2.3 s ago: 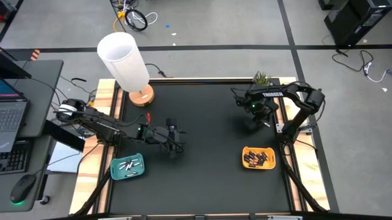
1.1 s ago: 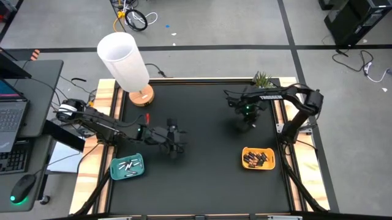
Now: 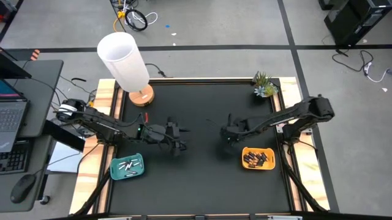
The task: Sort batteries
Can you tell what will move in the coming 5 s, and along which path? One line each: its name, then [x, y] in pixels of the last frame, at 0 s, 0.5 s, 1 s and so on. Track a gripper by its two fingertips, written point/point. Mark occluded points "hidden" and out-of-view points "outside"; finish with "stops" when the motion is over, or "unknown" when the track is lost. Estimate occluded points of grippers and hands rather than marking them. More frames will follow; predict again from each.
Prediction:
left gripper: [190, 130]/[188, 141] [190, 131]/[188, 142] [189, 131]/[187, 142] [195, 131]/[196, 140] [198, 131]/[200, 138] [197, 132]/[199, 137] [194, 132]/[194, 135] [167, 150]/[166, 153] [142, 165]/[139, 167] [137, 165]/[132, 168] [142, 151]/[137, 158]
right gripper: [225, 137]/[226, 139] [221, 137]/[221, 139] [216, 135]/[217, 137] [203, 132]/[204, 134] [196, 131]/[197, 134] [196, 132]/[196, 135] [198, 132]/[197, 136] [203, 129]/[203, 136] [207, 128]/[208, 135] [211, 125]/[212, 132] [229, 115]/[228, 121]

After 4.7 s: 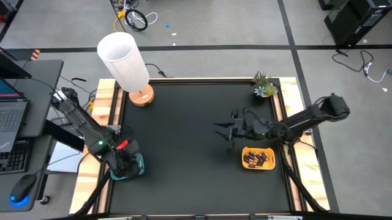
left gripper: [138, 164]/[132, 169] [144, 137]/[140, 141] [145, 120]/[144, 122] [146, 121]/[145, 123] [143, 119]/[143, 121] [141, 115]/[140, 116] [144, 118]/[143, 119] [149, 125]/[149, 126] stops
right gripper: [213, 123]/[214, 131] [238, 109]/[238, 114] [254, 102]/[253, 106] [255, 103]/[255, 107] [252, 103]/[251, 106] stops

